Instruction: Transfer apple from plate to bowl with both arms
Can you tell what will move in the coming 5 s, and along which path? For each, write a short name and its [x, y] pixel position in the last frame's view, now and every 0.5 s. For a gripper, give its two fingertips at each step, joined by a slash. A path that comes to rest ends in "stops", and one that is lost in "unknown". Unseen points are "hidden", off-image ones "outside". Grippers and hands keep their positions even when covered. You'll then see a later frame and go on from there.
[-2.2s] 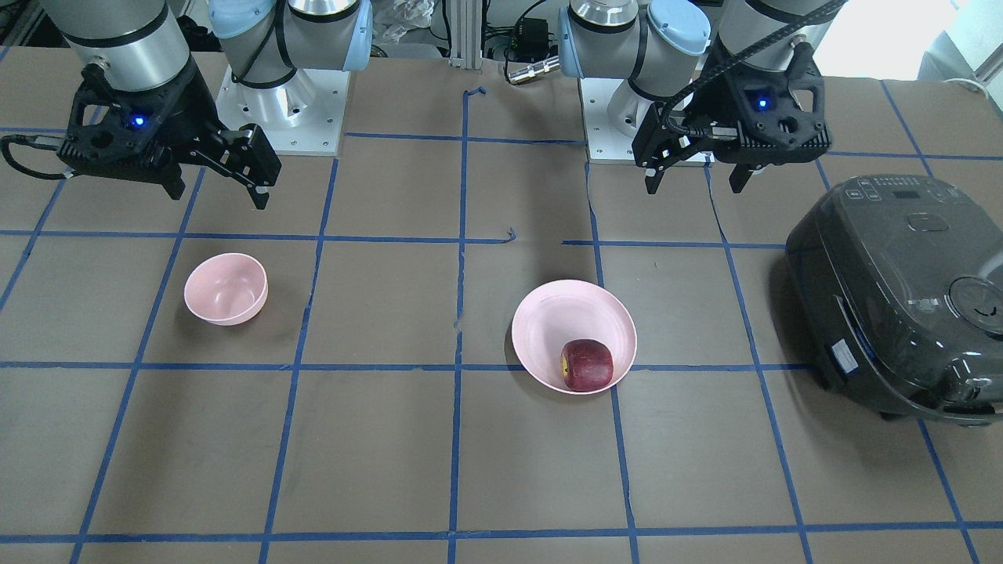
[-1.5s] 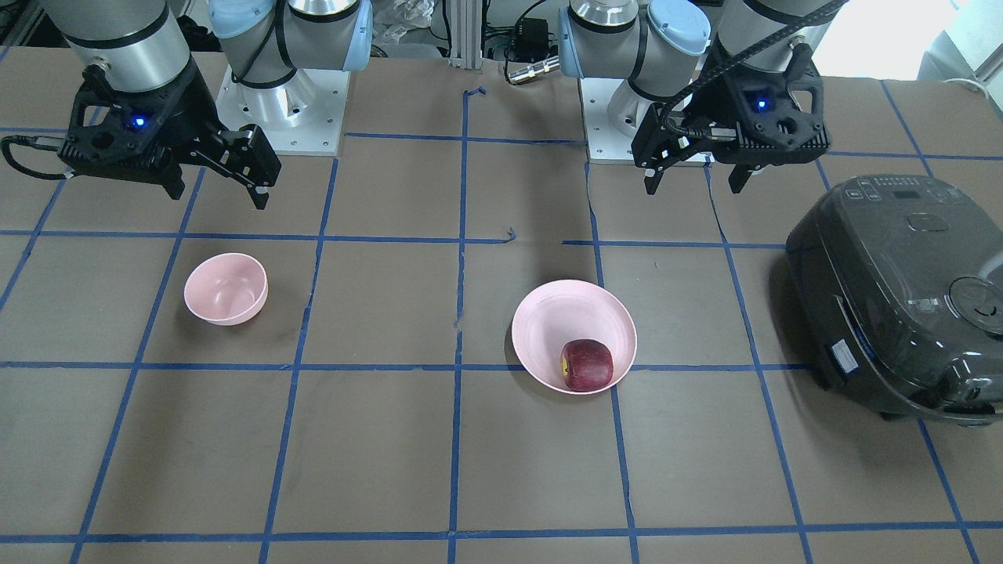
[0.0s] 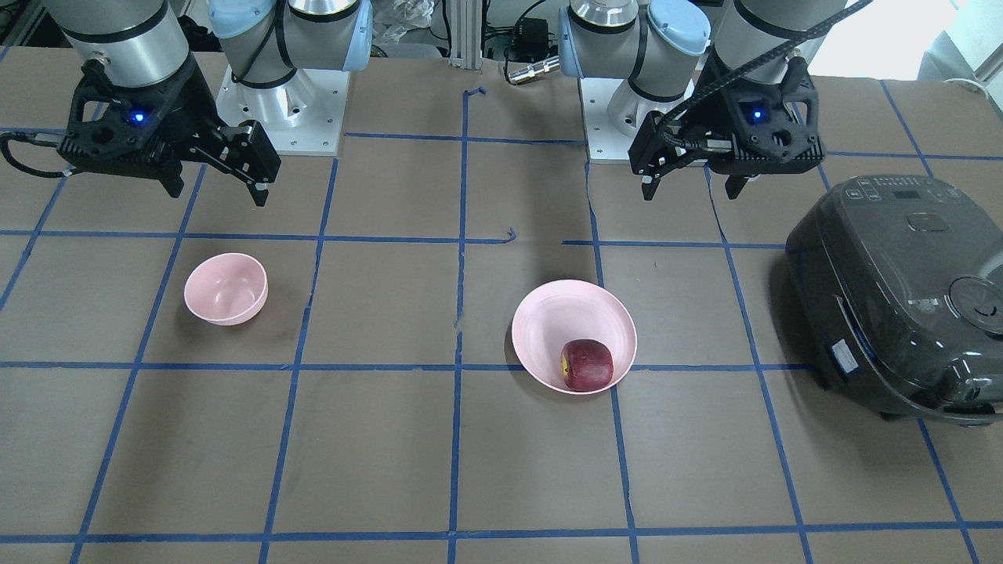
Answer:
red apple: [586, 365] [586, 365] [586, 365] [586, 365] [586, 365] [586, 365] [586, 365] [586, 365] [586, 365] [577, 357] [565, 346]
small pink bowl: [226, 288] [226, 288] [226, 288] [226, 288] [226, 288] [226, 288] [226, 288] [239, 283] [276, 281] [311, 284] [343, 288]
robot's left gripper: [726, 193]/[650, 195] [726, 198]/[650, 201] [705, 235]/[631, 238] [648, 319]/[583, 322] [625, 348]/[568, 350] [618, 361]/[562, 363] [615, 366]/[559, 368] [613, 369]/[559, 371] [609, 371]/[565, 372] [616, 365]/[569, 365] [603, 352]/[556, 351]
robot's right gripper: [261, 200]/[183, 192] [262, 201]/[184, 193] [261, 216]/[183, 214] [227, 250]/[154, 262] [196, 287]/[134, 295] [217, 295]/[161, 302] [233, 285]/[191, 290] [216, 285]/[210, 286] [239, 280]/[236, 281] [316, 284]/[314, 284] [338, 286]/[336, 286]

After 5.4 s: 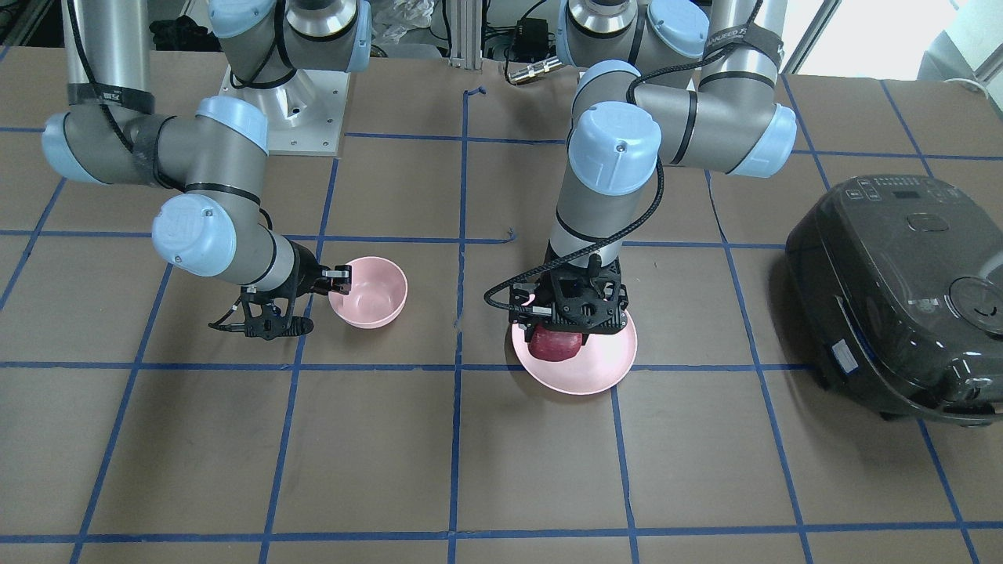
red apple: [555, 337] [504, 324] [444, 307] [391, 291] [368, 290] stops
robot's left gripper: [579, 341]/[531, 339] [535, 330]/[486, 329] [458, 305]/[409, 304] [412, 295]/[365, 295] [392, 294]/[347, 296] [393, 298]/[348, 300] [399, 293]/[344, 295] [428, 292]/[367, 291] [564, 284]/[495, 286] [697, 247]/[622, 249] [740, 221]/[661, 222]
robot's right gripper: [343, 287]/[331, 288] [320, 292]/[264, 294] [215, 292]/[143, 286] [171, 269]/[95, 259] [171, 264]/[96, 251] [165, 262]/[88, 249] [159, 258]/[81, 244] [159, 254]/[80, 240] [216, 238]/[134, 231] [247, 214]/[165, 210] [268, 203]/[187, 202]

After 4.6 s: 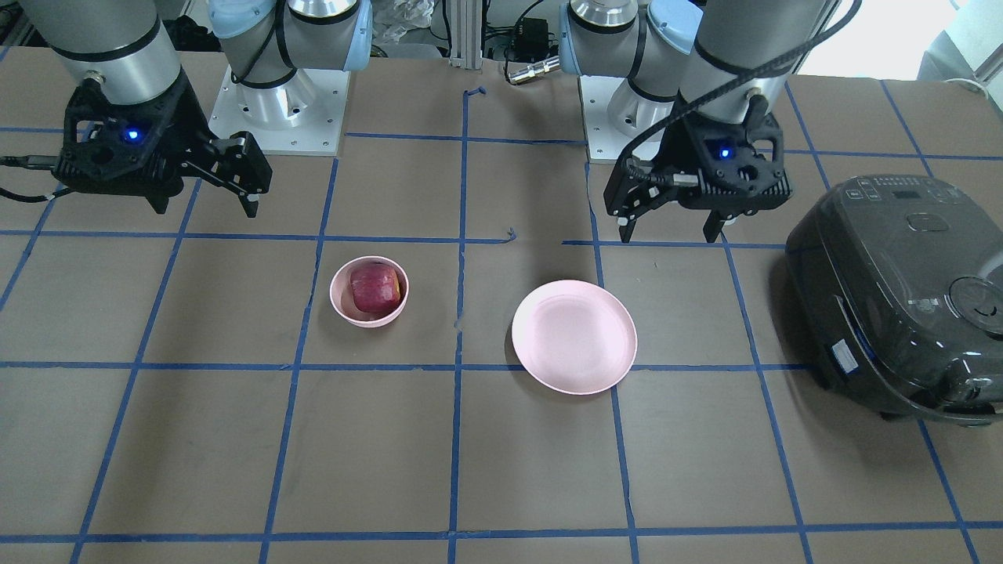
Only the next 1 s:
robot's left gripper: [704, 240]/[628, 241] [740, 220]/[662, 221] [737, 198]/[660, 199]
robot's right gripper: [250, 212]/[168, 208] [270, 202]/[189, 202] [270, 202]/[189, 202]

